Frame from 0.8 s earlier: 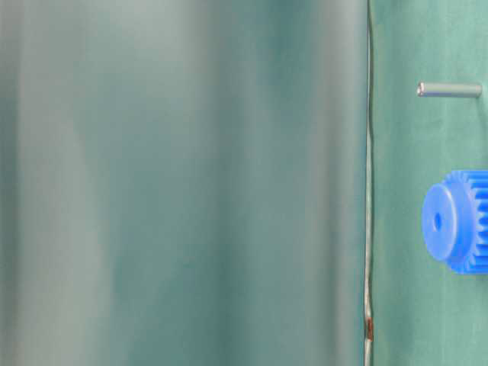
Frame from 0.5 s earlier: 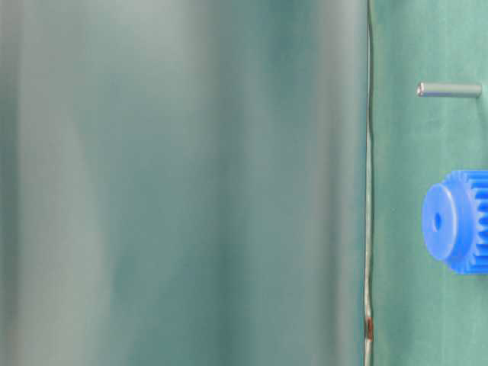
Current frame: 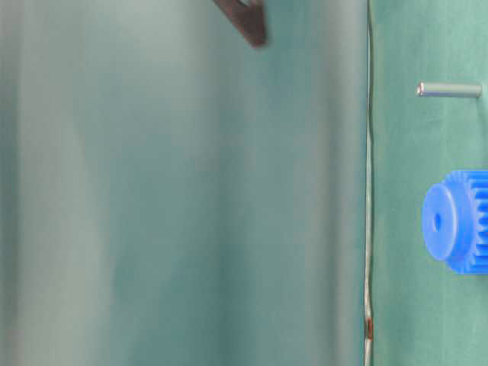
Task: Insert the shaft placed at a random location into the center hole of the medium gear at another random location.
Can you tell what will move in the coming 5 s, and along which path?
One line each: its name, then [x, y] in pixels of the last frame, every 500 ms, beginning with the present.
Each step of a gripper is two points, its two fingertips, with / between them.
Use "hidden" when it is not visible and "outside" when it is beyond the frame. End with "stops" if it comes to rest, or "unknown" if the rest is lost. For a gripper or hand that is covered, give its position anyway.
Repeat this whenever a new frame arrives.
silver metal shaft: [449, 90] [449, 90] [448, 90] [446, 90] [410, 92] [364, 96] [364, 149] [378, 201] [391, 223] stops
black robot gripper: [260, 45]/[255, 40] [368, 79]/[350, 74] [432, 99]/[414, 93] [427, 98]/[422, 93] [390, 99]/[385, 95] [343, 103]/[339, 99] [341, 158]/[338, 153] [353, 210]/[350, 205] [365, 231]/[362, 226] stops

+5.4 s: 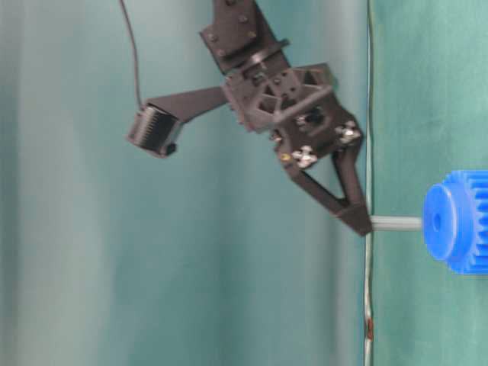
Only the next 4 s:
silver metal shaft: [393, 223] [428, 222] [452, 222] [456, 222] stops
black robot gripper: [367, 232]/[364, 226] [404, 231]/[401, 225] [428, 231]/[425, 225] [432, 231]/[429, 225] [423, 234]/[417, 225] [406, 238]/[394, 224] [363, 231]/[351, 217] [302, 202]/[298, 195] [304, 185]/[300, 179]

